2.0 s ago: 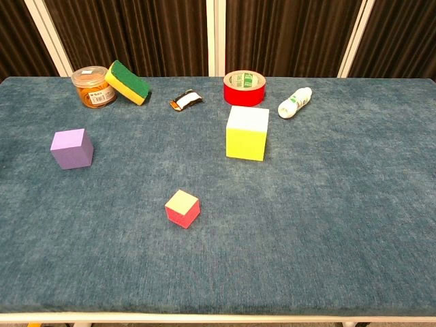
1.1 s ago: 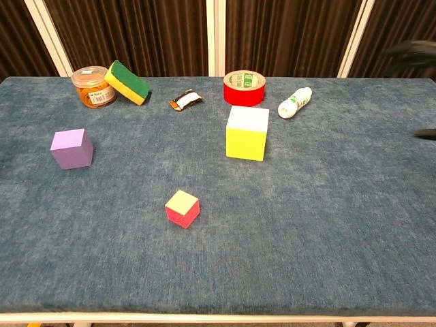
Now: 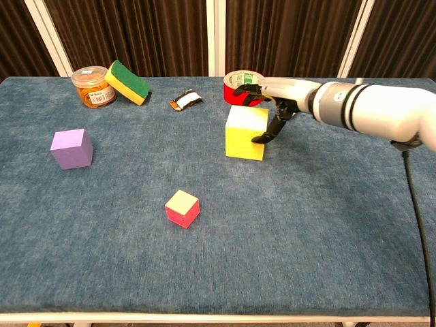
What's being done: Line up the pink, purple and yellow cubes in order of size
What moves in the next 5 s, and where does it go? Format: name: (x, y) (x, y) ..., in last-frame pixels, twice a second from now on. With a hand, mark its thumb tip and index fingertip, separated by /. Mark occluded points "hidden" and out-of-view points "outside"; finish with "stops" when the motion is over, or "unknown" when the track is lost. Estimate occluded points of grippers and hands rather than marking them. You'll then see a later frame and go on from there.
yellow cube: (247, 133) (216, 118) (200, 132) stops
purple cube: (72, 149) (72, 149) (72, 149) (72, 149) (72, 149) (72, 149) (72, 149) (93, 138) (132, 131) (155, 131) (165, 134)
left robot hand: outside outside outside outside (57, 151)/(76, 99) (64, 163)/(77, 118) (70, 164)/(79, 130) (89, 149)/(94, 118) (128, 140)/(133, 112) (152, 140)/(158, 113) (163, 143)/(167, 117)
right robot hand: (252, 140)/(234, 94) (219, 123)/(202, 91) (208, 137)/(184, 95) (238, 117)/(213, 63) outside outside outside outside outside outside outside

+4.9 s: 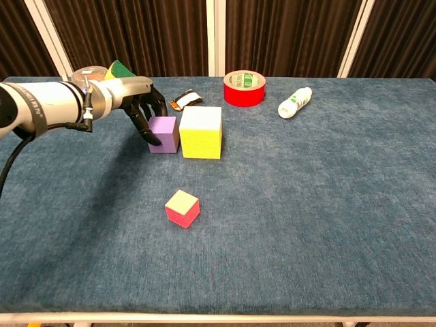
purple cube: (163, 134) (172, 135) (176, 138) stops
pink cube: (183, 208) (183, 208) (183, 208) (183, 208) (183, 208) (183, 208) (183, 208) (183, 208) (166, 195) (125, 151) (133, 138)
left robot hand: (161, 143)/(165, 117) (170, 143)/(174, 117) (174, 147)/(179, 121) (175, 146)/(187, 108) (127, 121)/(148, 67) (134, 174)/(172, 133) (170, 215)/(205, 185) (175, 217)/(199, 194) (159, 203)/(177, 181) (124, 157)/(130, 136) (134, 142)/(136, 124)

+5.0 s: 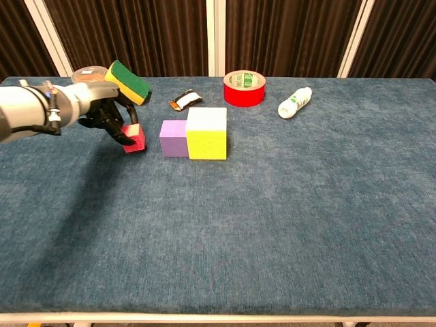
pink cube: (133, 138) (142, 136) (147, 140) (149, 140) (149, 142) (149, 142) (149, 142) (149, 142) (153, 142) (155, 143) (157, 144)
left robot hand: (134, 142)/(136, 124) (144, 142)/(146, 123) (149, 145)/(151, 127) (150, 145)/(153, 127) (152, 148)/(158, 126) (150, 148)/(161, 113) (136, 146)/(149, 107) (132, 144)/(146, 103) (142, 142)/(157, 101) (144, 142)/(161, 102) (138, 142)/(151, 103)

